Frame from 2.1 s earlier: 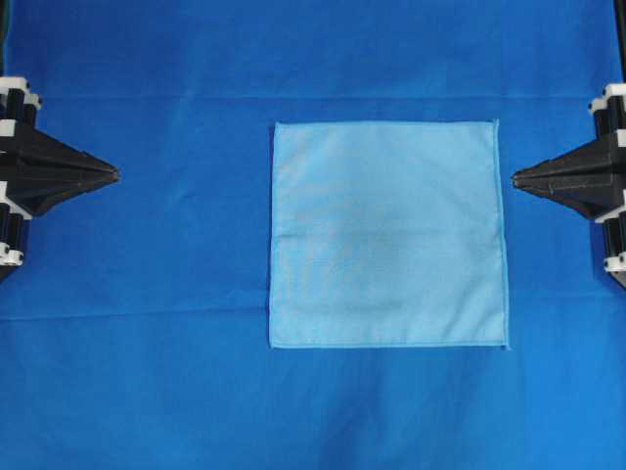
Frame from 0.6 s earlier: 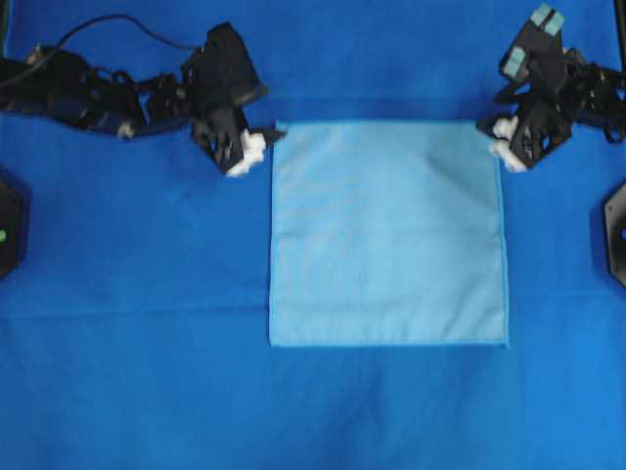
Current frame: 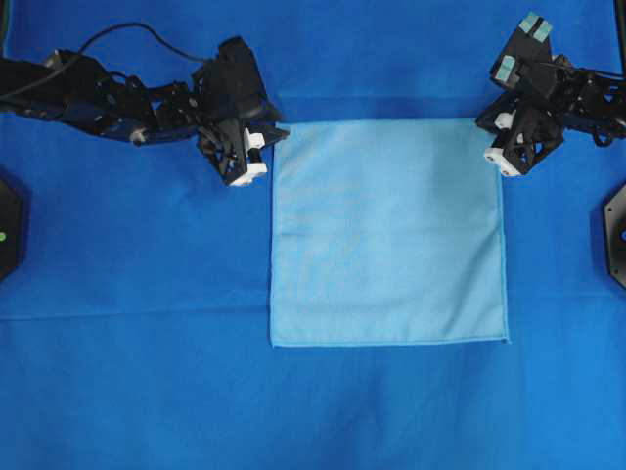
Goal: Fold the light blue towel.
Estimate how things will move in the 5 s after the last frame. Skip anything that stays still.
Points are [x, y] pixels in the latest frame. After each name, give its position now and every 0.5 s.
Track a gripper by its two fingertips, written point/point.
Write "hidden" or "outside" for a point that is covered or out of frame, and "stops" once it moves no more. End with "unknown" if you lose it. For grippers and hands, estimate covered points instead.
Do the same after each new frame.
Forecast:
light blue towel: [388, 233] [387, 231] [387, 230] [388, 248] [388, 264] [388, 274] [387, 283] [388, 284] stops
robot's left gripper: [278, 113]/[285, 135] [279, 123]/[281, 130] [280, 111]/[282, 119] [288, 161]/[288, 170] [288, 271]/[286, 279] [284, 323]/[282, 331] [290, 321]/[283, 341] [298, 282]/[284, 331] [295, 197]/[291, 244] [296, 197]/[293, 242] [291, 217]/[289, 237]
robot's right gripper: [476, 126]/[486, 110] [478, 123]/[486, 109] [483, 114]/[492, 100] [485, 174]/[493, 160] [492, 265]/[497, 249] [492, 323]/[494, 306] [488, 329]/[490, 309] [490, 337]/[491, 282] [477, 235]/[495, 185] [479, 240]/[495, 194] [486, 226]/[492, 208]

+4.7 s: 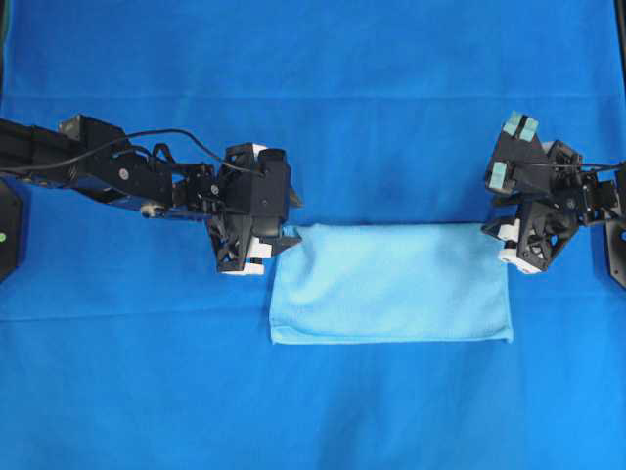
light blue towel: [391, 284] [393, 281] [386, 266] [405, 219] [401, 206] [405, 205] [408, 203] [419, 201] [467, 205] [438, 217] [404, 222]
robot's left gripper: [295, 197]/[293, 241] [286, 225]/[285, 233] [288, 214]/[287, 223] [307, 191]/[305, 201] [301, 188]/[300, 199] [329, 270]/[327, 281] [402, 311]/[399, 322] [422, 316]/[420, 327] [492, 324]/[489, 335] [433, 318]/[430, 328] [355, 313]/[353, 323]
robot's right gripper: [478, 241]/[495, 194] [487, 224]/[492, 209] [489, 210]/[495, 194] [504, 187]/[510, 169] [504, 179]/[511, 161] [481, 118]/[489, 99] [417, 64]/[426, 45] [411, 62]/[420, 43] [471, 66]/[481, 47] [419, 90]/[427, 73] [357, 96]/[363, 79]

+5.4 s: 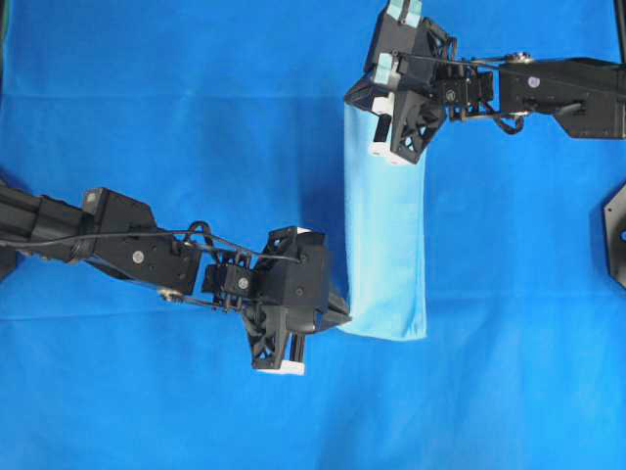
light blue towel: [385, 222] [382, 224] [374, 223] [367, 225] [367, 225] [367, 225] [367, 225] [367, 222] [368, 218] [369, 223] [370, 231]
robot's left gripper: [354, 315]/[352, 325] [361, 291]/[353, 351] [354, 278]/[342, 347] [308, 194]/[302, 264] [277, 173]/[274, 240] [305, 130]/[311, 193] [324, 86]/[339, 138] [319, 78]/[336, 125] [325, 100]/[327, 107] [338, 84]/[340, 92] [332, 99]/[334, 106]
robot's right gripper: [343, 103]/[349, 85] [336, 132]/[349, 81] [354, 131]/[369, 71] [443, 150]/[460, 86] [470, 179]/[482, 118] [455, 148]/[477, 95] [414, 138]/[436, 90] [394, 132]/[415, 90] [409, 128]/[417, 112] [415, 111]/[424, 94] [412, 118]/[420, 101]

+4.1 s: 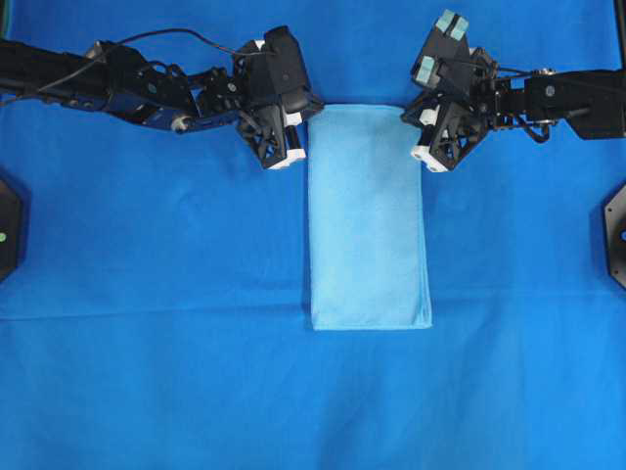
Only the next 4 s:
light blue towel: [368, 217] [369, 225] [370, 232] [371, 239] [371, 252] [371, 263] stops
robot's left gripper: [326, 99]/[328, 106] [338, 85]/[339, 92] [331, 107]/[332, 115] [317, 196]/[317, 204] [314, 277]/[313, 285] [325, 298]/[324, 306] [327, 287]/[321, 322] [330, 278]/[322, 319] [269, 258]/[258, 304]
robot's right gripper: [408, 128]/[416, 112] [415, 108]/[424, 92] [411, 125]/[419, 108] [410, 196]/[416, 177] [412, 282]/[416, 261] [412, 297]/[414, 276] [400, 327]/[406, 268] [418, 342]/[419, 276] [492, 287]/[488, 214]

